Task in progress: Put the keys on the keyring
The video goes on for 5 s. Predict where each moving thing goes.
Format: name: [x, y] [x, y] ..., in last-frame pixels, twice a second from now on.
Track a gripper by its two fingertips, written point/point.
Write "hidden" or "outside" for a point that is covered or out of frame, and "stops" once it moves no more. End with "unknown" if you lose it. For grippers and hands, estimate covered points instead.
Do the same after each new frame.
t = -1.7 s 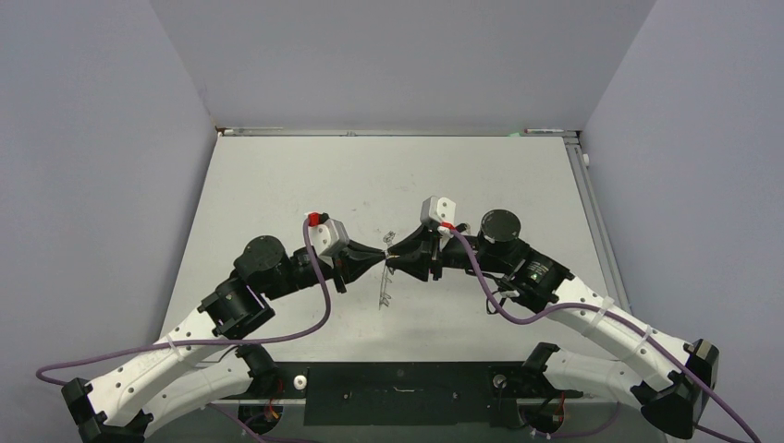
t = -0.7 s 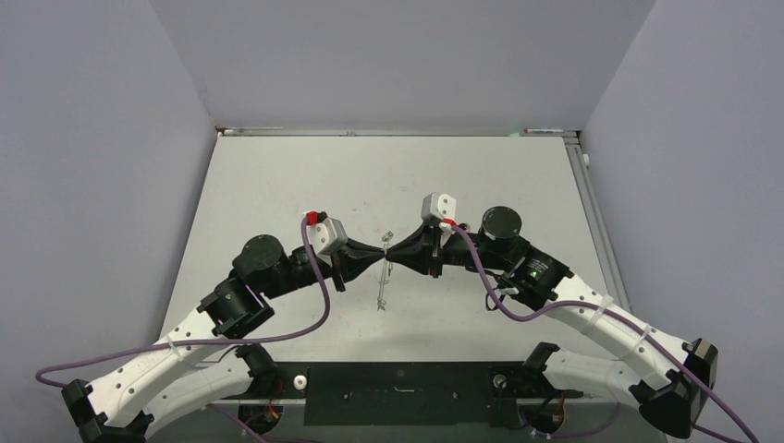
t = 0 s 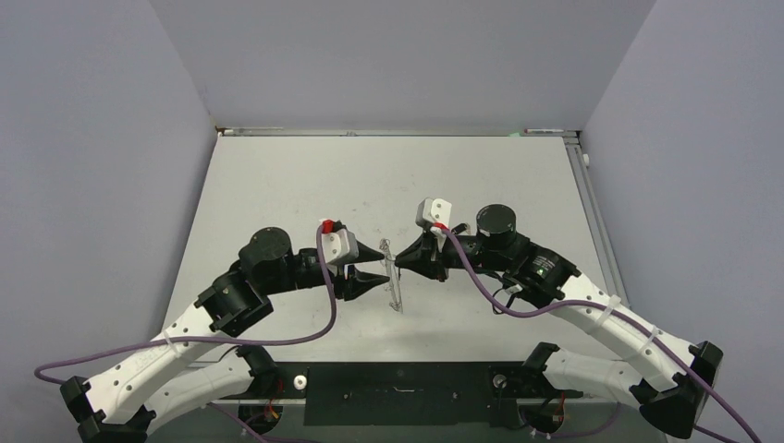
large metal keyring with small rings: [393, 277] [397, 284] [400, 290] stops
black-headed key: [398, 269] [406, 275] [411, 280] stops
robot's left gripper: [384, 257]/[389, 276] [395, 260]/[397, 275] [399, 263]/[401, 280] [404, 267]/[405, 280] [405, 268]/[406, 277] stops
robot's right gripper: [395, 262]/[396, 257] [406, 268]/[407, 263] [408, 271]/[409, 267] [407, 275]/[408, 271] [407, 276]/[407, 272] [407, 278]/[407, 273] [407, 278]/[407, 274] [408, 279]/[409, 274] [409, 279]/[410, 274] [418, 276]/[424, 248] [413, 276]/[415, 263]

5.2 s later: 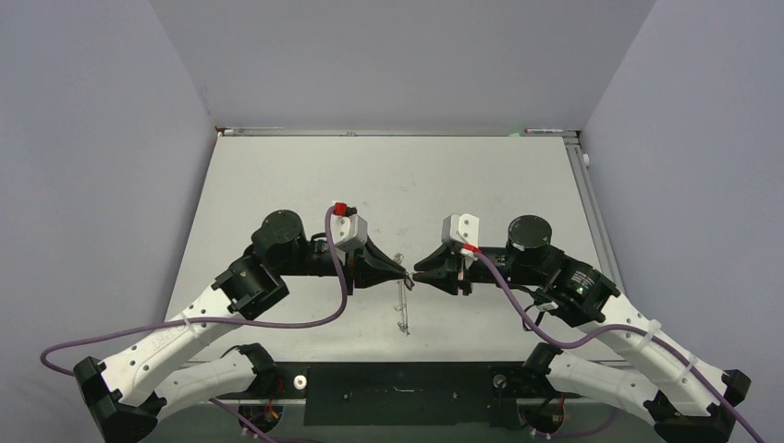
large metal keyring with small rings: [402, 294] [403, 292] [401, 289] [400, 286] [396, 280] stops
robot's left gripper: [406, 271]/[406, 274] [406, 270]/[406, 273] [407, 267]/[407, 269] [404, 260]/[404, 263] [401, 251]/[402, 254] [401, 255]/[401, 257] [397, 254]/[398, 256] stops
robot's right gripper: [413, 276]/[414, 266] [411, 276]/[411, 271] [411, 274]/[411, 270] [409, 272]/[409, 267] [407, 278]/[410, 259] [409, 275]/[413, 253] [399, 266]/[400, 252] [396, 267]/[397, 251] [396, 267]/[397, 255] [392, 265]/[393, 255] [391, 263]/[391, 258]

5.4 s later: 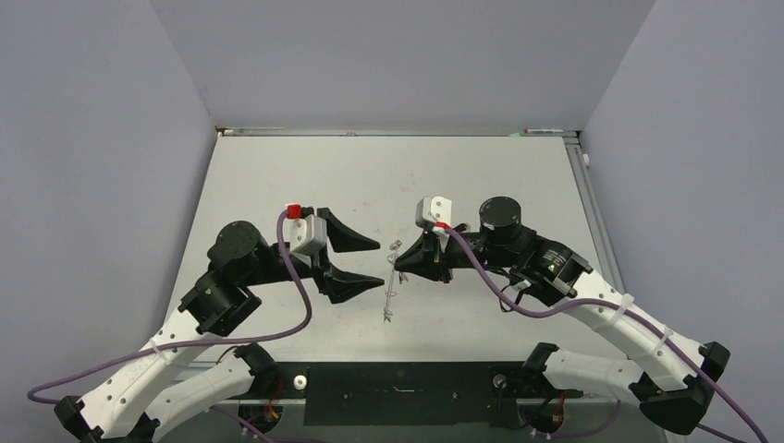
large metal keyring with small rings: [392, 281] [402, 279] [408, 279] [409, 281] [409, 281] [409, 282] [408, 280] [403, 279] [399, 277] [396, 273] [395, 270]
black-headed key: [402, 275] [415, 272] [424, 272] [424, 274] [424, 275] [423, 275] [415, 269] [407, 262] stops
robot's left gripper: [380, 245]/[384, 278] [385, 241]/[388, 269] [406, 248]/[406, 266] [414, 254]/[413, 265] [416, 256]/[416, 263] [417, 261]/[417, 263] [414, 258]/[414, 260] [403, 249]/[403, 252] [395, 238]/[395, 241] [396, 244]/[396, 247] [396, 245]/[396, 248]
robot's right gripper: [395, 265]/[396, 261] [412, 253]/[413, 248] [415, 266]/[416, 261] [414, 267]/[414, 263] [415, 267]/[415, 263] [415, 268]/[415, 264] [427, 268]/[434, 237] [423, 259]/[430, 237] [409, 257]/[413, 238] [404, 252]/[407, 237] [404, 252]/[405, 245]

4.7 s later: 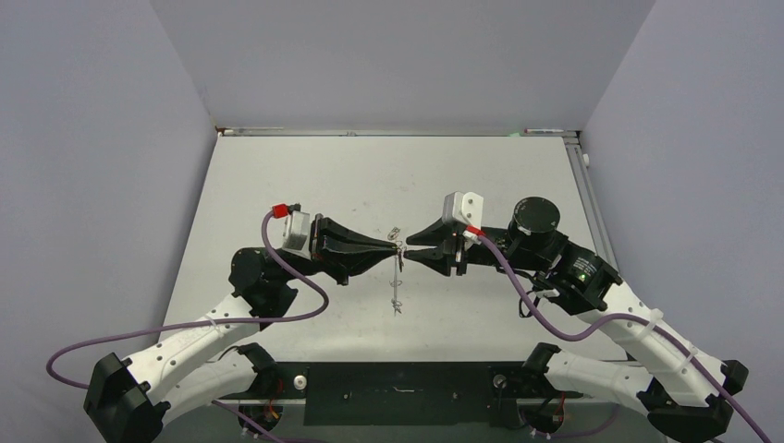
robot's right gripper: [404, 253]/[406, 240] [404, 257]/[406, 241] [405, 258]/[407, 244] [406, 254]/[406, 248] [407, 258]/[407, 253] [406, 268]/[409, 246] [404, 267]/[411, 236] [409, 262]/[424, 223] [428, 248]/[453, 216] [400, 273]/[409, 242] [392, 264]/[395, 249]

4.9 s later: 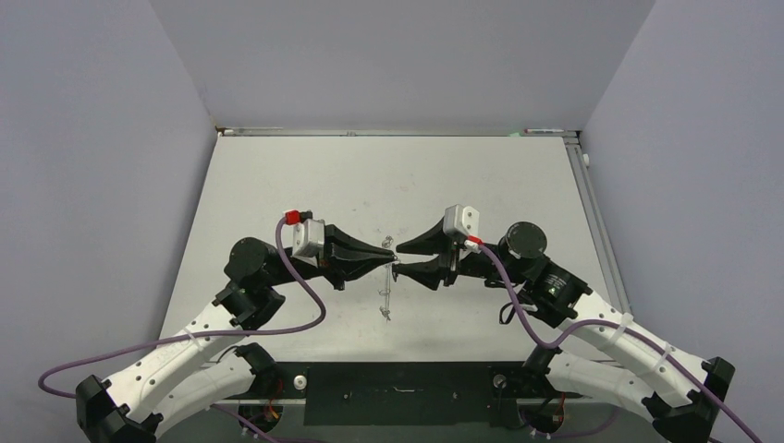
robot's left gripper: [393, 253]/[393, 255] [392, 252]/[393, 255] [389, 250]/[390, 253] [388, 250]/[388, 253] [387, 249]/[388, 252] [386, 247]/[386, 250] [386, 247]/[386, 250] [381, 232]/[387, 261] [363, 220]/[372, 255] [378, 236]/[381, 262] [388, 246]/[389, 265]
robot's right gripper: [393, 266]/[396, 248] [387, 263]/[388, 251] [387, 265]/[389, 252] [389, 263]/[390, 248] [388, 260]/[388, 250] [383, 260]/[384, 249] [383, 257]/[383, 251] [381, 253]/[381, 248] [402, 252]/[403, 247] [405, 262]/[405, 257] [400, 267]/[400, 262]

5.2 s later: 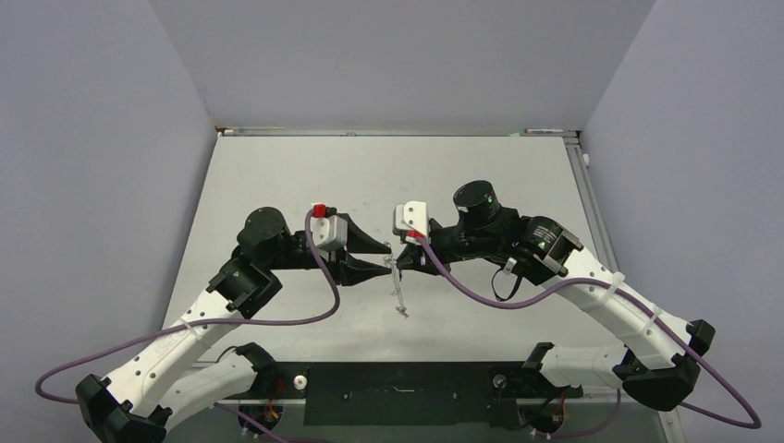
robot's left gripper: [391, 251]/[392, 268] [397, 260]/[397, 270] [397, 263]/[397, 266] [393, 261]/[393, 263] [390, 259]/[390, 262] [389, 259]/[389, 262] [389, 259]/[389, 262] [384, 239]/[387, 260] [377, 243]/[380, 262] [387, 261]/[388, 275] [393, 267]/[393, 276]
robot's right gripper: [397, 266]/[397, 261] [395, 268]/[395, 263] [395, 273]/[395, 264] [408, 268]/[413, 240] [396, 270]/[399, 250] [390, 268]/[391, 257] [385, 266]/[385, 261] [381, 267]/[381, 262] [388, 269]/[388, 265] [393, 272]/[393, 268] [393, 275]/[393, 270]

